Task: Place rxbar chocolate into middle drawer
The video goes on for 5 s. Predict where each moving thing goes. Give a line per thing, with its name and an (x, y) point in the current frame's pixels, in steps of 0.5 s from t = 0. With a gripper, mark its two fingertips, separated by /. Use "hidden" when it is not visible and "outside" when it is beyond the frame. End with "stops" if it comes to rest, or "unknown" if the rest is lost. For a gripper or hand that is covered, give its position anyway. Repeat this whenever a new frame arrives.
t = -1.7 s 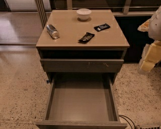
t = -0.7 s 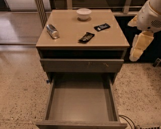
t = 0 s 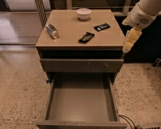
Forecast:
robot gripper with yellow fingers: (125, 52)/(122, 23) (120, 50)/(118, 23) (115, 47)/(113, 20) (110, 44)/(107, 18) (102, 42)/(98, 16) (96, 41)/(91, 17) (92, 41)/(87, 18) (89, 43)/(84, 20) (85, 47)/(81, 25) (84, 47)/(80, 25) (84, 46)/(80, 29)

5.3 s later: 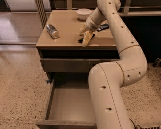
black chocolate RXBAR: (87, 38) (87, 38) (87, 37) (86, 36) (85, 35) (84, 30) (86, 26) (83, 28) (80, 30) (78, 33) (77, 34)
robot gripper with yellow fingers: (84, 46)/(80, 33) (84, 46)/(79, 37) (82, 42)/(80, 37) (81, 37)/(80, 35) (80, 36)/(79, 34) (79, 30)/(78, 28) (80, 26)/(80, 24) (77, 29)/(77, 26) (75, 31)/(75, 28) (72, 33)/(72, 30) (71, 34)/(70, 30)

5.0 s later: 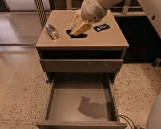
black chocolate RXBAR: (77, 34) (79, 43) (87, 59) (92, 69) (91, 69) (86, 83) (80, 100) (80, 101) (81, 100) (82, 98) (84, 96)
robot gripper with yellow fingers: (71, 34)/(70, 30) (74, 44)/(73, 40) (82, 60)/(82, 56) (88, 71)/(87, 67) (87, 72)/(87, 68) (82, 86)/(81, 82) (76, 103)/(76, 99) (76, 103)/(76, 99) (77, 102)/(77, 98) (78, 101)/(78, 96) (80, 99)/(80, 95)

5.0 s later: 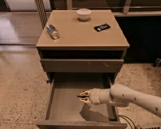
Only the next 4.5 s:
black chocolate RXBAR: (84, 96) (84, 99) (84, 103) (83, 105) (83, 104) (84, 103) (86, 102) stops
robot gripper with yellow fingers: (80, 99)/(80, 95) (79, 102)/(80, 98) (79, 105)/(80, 101) (78, 107)/(78, 103) (78, 107)/(79, 103) (79, 106)/(80, 102) (80, 105)/(81, 102) (81, 105)/(82, 102) (81, 105)/(82, 102) (80, 109)/(82, 100)

